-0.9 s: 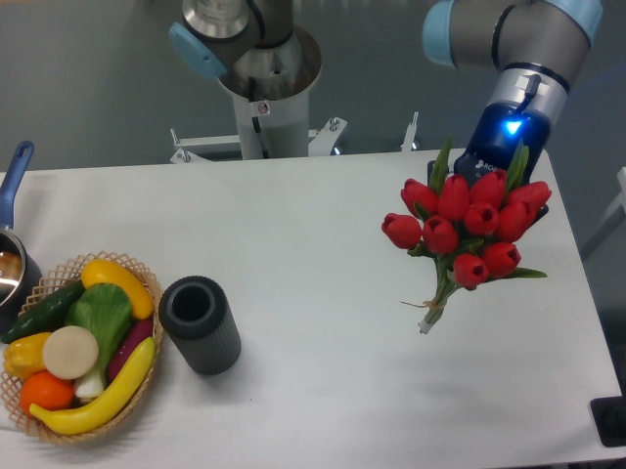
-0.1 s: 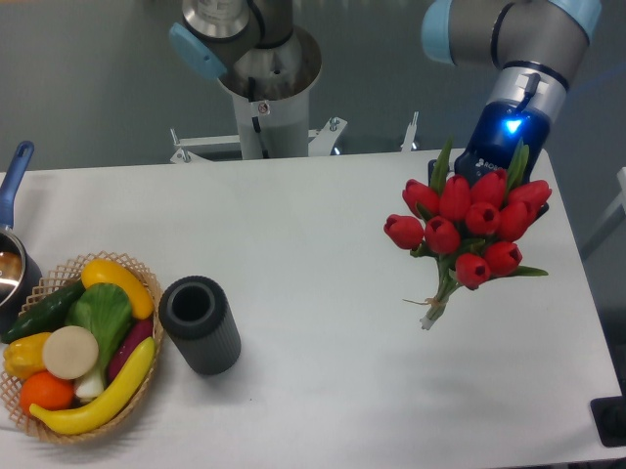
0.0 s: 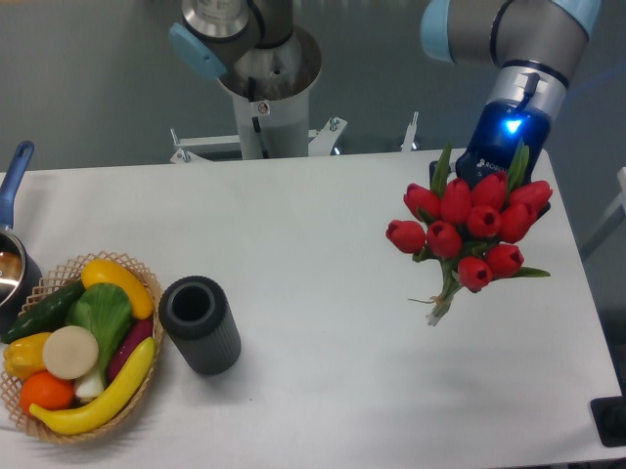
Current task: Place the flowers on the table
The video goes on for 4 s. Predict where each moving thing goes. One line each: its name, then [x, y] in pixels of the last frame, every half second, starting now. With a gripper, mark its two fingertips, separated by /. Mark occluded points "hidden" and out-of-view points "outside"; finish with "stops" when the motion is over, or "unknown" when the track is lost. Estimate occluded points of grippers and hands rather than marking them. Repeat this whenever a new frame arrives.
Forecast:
red tulip bouquet: [468, 236] [467, 253] [445, 283] [425, 314] [404, 344] [394, 358] stops
gripper: [469, 269]/[437, 256] [483, 273]/[452, 264] [461, 291]/[434, 283] [436, 320]/[414, 309] [420, 341]/[400, 328] [414, 352]/[394, 338] [417, 358]/[376, 328] [457, 341]/[404, 314] [554, 273]/[490, 249]

